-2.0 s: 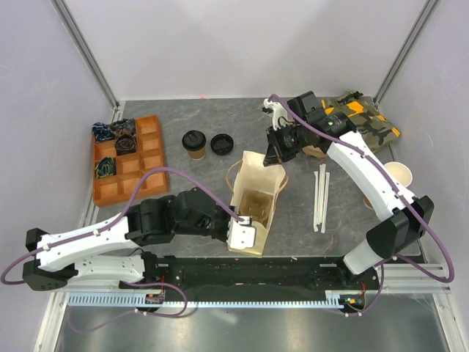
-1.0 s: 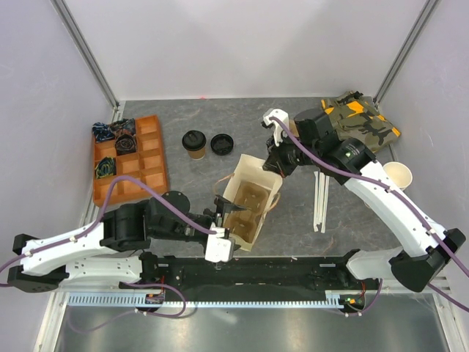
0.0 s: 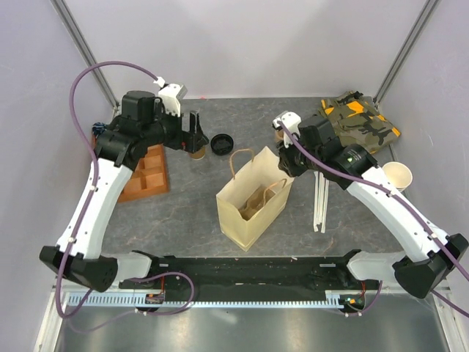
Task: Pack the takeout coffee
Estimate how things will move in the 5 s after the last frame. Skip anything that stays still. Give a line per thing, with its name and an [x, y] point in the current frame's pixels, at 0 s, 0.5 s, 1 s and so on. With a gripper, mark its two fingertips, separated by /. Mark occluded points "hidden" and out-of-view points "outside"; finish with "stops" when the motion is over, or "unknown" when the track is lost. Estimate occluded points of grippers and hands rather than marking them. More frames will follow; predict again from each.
brown coffee cup with black lid: [194, 144] [194, 144] [194, 144] [194, 144] [194, 144] [194, 144] [194, 144] [193, 146] [197, 150] [202, 153] [202, 153]
robot's left gripper: [184, 132]/[207, 139] [177, 142]/[198, 143] [172, 135]/[194, 137] [176, 131]/[197, 137] [177, 130]/[198, 136] [181, 132]/[200, 139] [184, 134]/[202, 142] [184, 134]/[202, 143] [189, 136]/[206, 146] [191, 132]/[208, 144] [192, 138]/[208, 149]
robot's right gripper: [280, 166]/[283, 163] [275, 162]/[291, 147] [280, 166]/[286, 159] [281, 166]/[286, 158] [282, 156]/[282, 156] stops

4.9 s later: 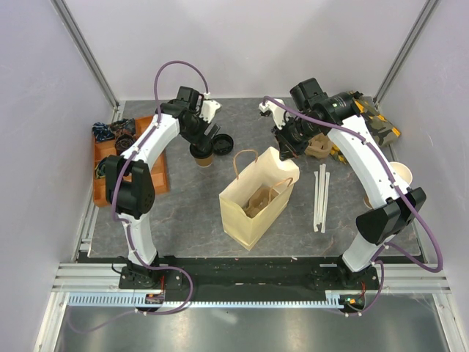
tan paper bag: [259, 198] [259, 198] [259, 198] [259, 198] [259, 198] [258, 197] [252, 203] [250, 207] [247, 210] [248, 206] [245, 205]
brown coffee cup with black lid: [202, 153] [202, 153] [202, 153] [202, 153] [202, 154] [200, 157] [201, 160] [196, 156] [186, 146] [193, 161] [219, 174]
brown pulp cup carrier: [258, 208] [258, 208] [258, 208] [258, 208] [258, 208] [257, 207] [251, 211] [248, 214] [247, 217] [247, 215] [245, 214]
robot's left gripper: [192, 138]/[208, 149] [195, 138]/[209, 149] [196, 140]/[209, 151] [196, 142]/[210, 153] [197, 142]/[210, 152] [195, 145]/[208, 156] [195, 149]/[207, 159] [188, 144]/[202, 153] [168, 120]/[184, 133] [170, 145]/[180, 172] [213, 161]/[213, 191]
robot's right gripper: [281, 159]/[281, 159] [281, 159]/[281, 159] [281, 159]/[281, 159] [280, 159]/[280, 159] [280, 158]/[280, 158] [281, 156]/[281, 156] [269, 166]/[269, 166] [266, 167]/[266, 167] [260, 164]/[260, 164] [255, 163]/[255, 163] [247, 159]/[247, 159]

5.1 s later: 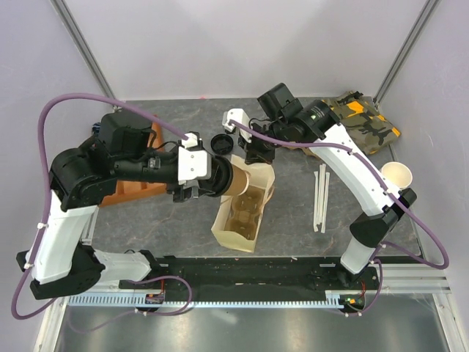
tan paper bag: [244, 205] [244, 208] [242, 208] [239, 207] [242, 206] [245, 209] [246, 212] [243, 214] [242, 210] [242, 207] [241, 203]
brown coffee cup with black lid: [225, 177] [224, 155] [232, 183] hidden hidden hidden hidden hidden hidden hidden hidden
brown pulp cup carrier: [245, 213] [246, 215] [245, 217] [241, 217] [242, 213] [243, 213] hidden [243, 220] [239, 222] [239, 216] [240, 210]
robot's left gripper: [215, 159]/[215, 189] [214, 138]/[216, 171] [233, 174]/[230, 201] [248, 180]/[242, 206] [245, 194]/[238, 217] [248, 194]/[242, 216] [247, 193]/[240, 216] [247, 193]/[240, 215] [248, 187]/[244, 209] [238, 183]/[239, 206] [238, 191]/[237, 215]
robot's right gripper: [246, 162]/[246, 162] [249, 161]/[249, 161] [246, 163]/[246, 163] [246, 163]/[246, 163] [252, 165]/[252, 165] [254, 173]/[254, 172] [261, 175]/[265, 166] [263, 177]/[263, 177] [267, 182]/[267, 182] [272, 180]/[272, 180] [268, 177]/[268, 177]

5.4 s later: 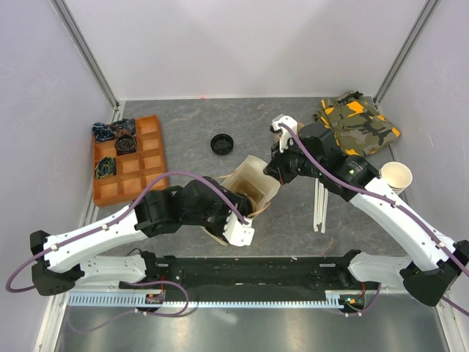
tan paper bag: [241, 201] [240, 198] [239, 196] [240, 196] [243, 197] [246, 200] [246, 200] [246, 199] [240, 197] [233, 204] [231, 209]
brown coffee cup with black lid: [240, 205] [245, 192] [243, 193] [242, 193] [246, 196] [248, 202] [249, 205] [249, 205] hidden hidden hidden
robot's left gripper: [242, 199]/[235, 221] [239, 183]/[238, 208] [235, 175]/[240, 198] [238, 176]/[245, 197] [240, 187]/[246, 208] [243, 191]/[247, 212] [243, 192]/[247, 213] [243, 191]/[246, 213] [240, 187]/[244, 209] [236, 193]/[238, 214] [235, 195]/[237, 216]
robot's right gripper: [265, 170]/[265, 170] [268, 170]/[268, 170] [269, 171]/[269, 171] [269, 178]/[269, 178] [272, 185]/[278, 180] [273, 165]/[285, 157] [266, 166]/[272, 154] [261, 169]/[261, 169] [262, 176]/[262, 176] [253, 184]/[253, 184] [254, 184]/[254, 184]

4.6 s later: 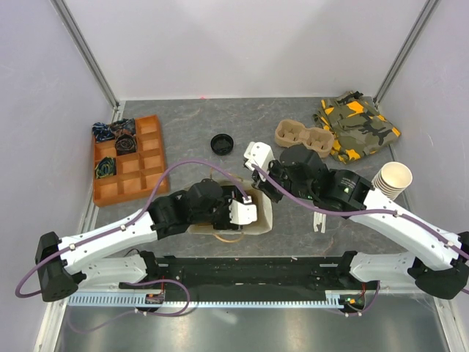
tan paper bag: [231, 207] [231, 210] [230, 209] [232, 206] [232, 198] [231, 196] [230, 194] [229, 192] stops
robot's left gripper: [235, 194]/[237, 215] [236, 195]/[237, 216] [240, 197]/[241, 218] [244, 195]/[244, 216] [244, 194]/[242, 214] [240, 193]/[236, 213] [242, 191]/[237, 211] [242, 189]/[237, 209] [239, 188]/[235, 209] [239, 186]/[234, 212] [239, 184]/[234, 210]
robot's right gripper: [253, 184]/[253, 184] [254, 184]/[254, 184] [254, 185]/[254, 185] [255, 185]/[255, 185] [251, 184]/[251, 184] [248, 181]/[248, 181] [247, 179]/[247, 179] [246, 177]/[246, 177] [244, 176]/[244, 176] stops

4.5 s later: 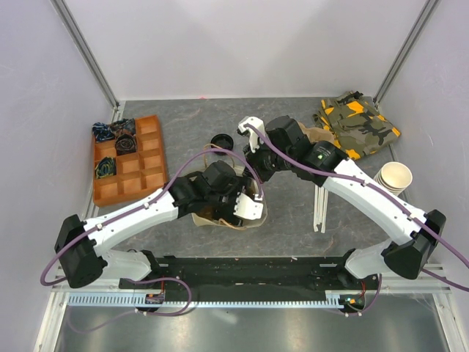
tan paper bag: [227, 192] [226, 190] [225, 189] [224, 187] [224, 186] [221, 187] [219, 186] [215, 185] [210, 183] stops
brown coffee cup with black lid: hidden hidden hidden [237, 195] [237, 194] [235, 194] [233, 194] [230, 193] stops
robot's left gripper: [239, 186]/[234, 211] [239, 183]/[234, 210] [237, 172]/[234, 199] [230, 153]/[232, 180] [228, 162]/[228, 188] [226, 155]/[229, 179] [227, 158]/[229, 169] [226, 151]/[228, 160] [217, 137]/[222, 147] [204, 126]/[211, 136] [171, 100]/[183, 104]
robot's right gripper: [244, 174]/[244, 174] [242, 173]/[242, 173] [243, 165]/[243, 165] [242, 163]/[242, 163] [242, 163]/[242, 163] [241, 163]/[241, 163] [241, 162]/[241, 162] [239, 160]/[239, 160] [237, 157]/[238, 156] [230, 156]/[239, 147] [235, 148]/[253, 129]

